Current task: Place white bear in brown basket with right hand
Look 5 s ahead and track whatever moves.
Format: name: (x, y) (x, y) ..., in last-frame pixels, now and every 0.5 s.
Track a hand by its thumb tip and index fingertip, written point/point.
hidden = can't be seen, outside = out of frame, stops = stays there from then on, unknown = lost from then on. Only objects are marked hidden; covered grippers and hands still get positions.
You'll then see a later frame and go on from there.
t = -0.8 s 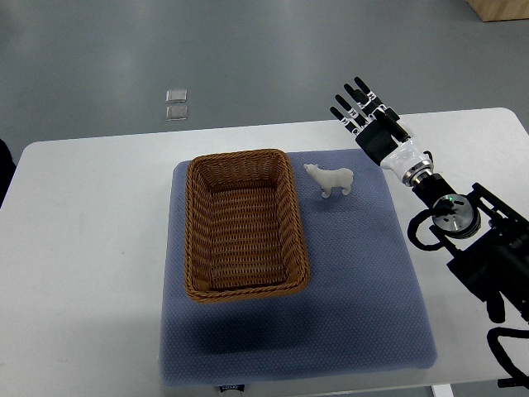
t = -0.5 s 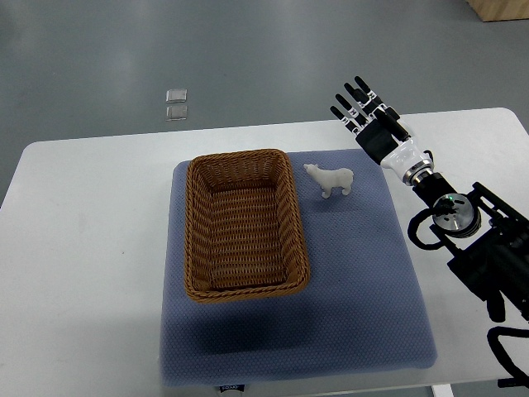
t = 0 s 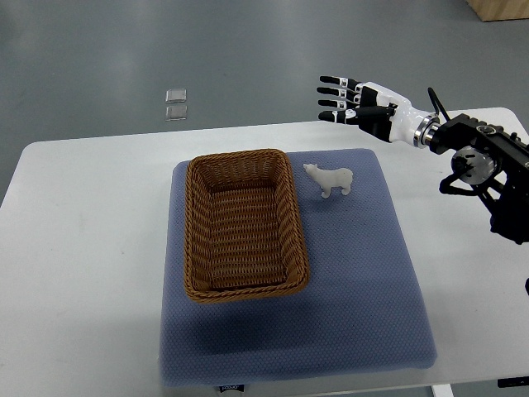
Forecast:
white toy bear: (330, 179) (330, 179) (330, 179) (330, 179) (328, 167) (304, 141) (256, 164) (217, 206) (225, 215) stops
black and white robot hand: (348, 114)/(322, 79) (342, 148)/(320, 109) (336, 183)/(318, 140) (330, 190)/(319, 159) (326, 177)/(319, 153) (304, 151)/(297, 125) (259, 175)/(249, 147) (221, 219)/(208, 191) (227, 229)/(214, 203) (243, 234)/(213, 192) (246, 161)/(224, 105)

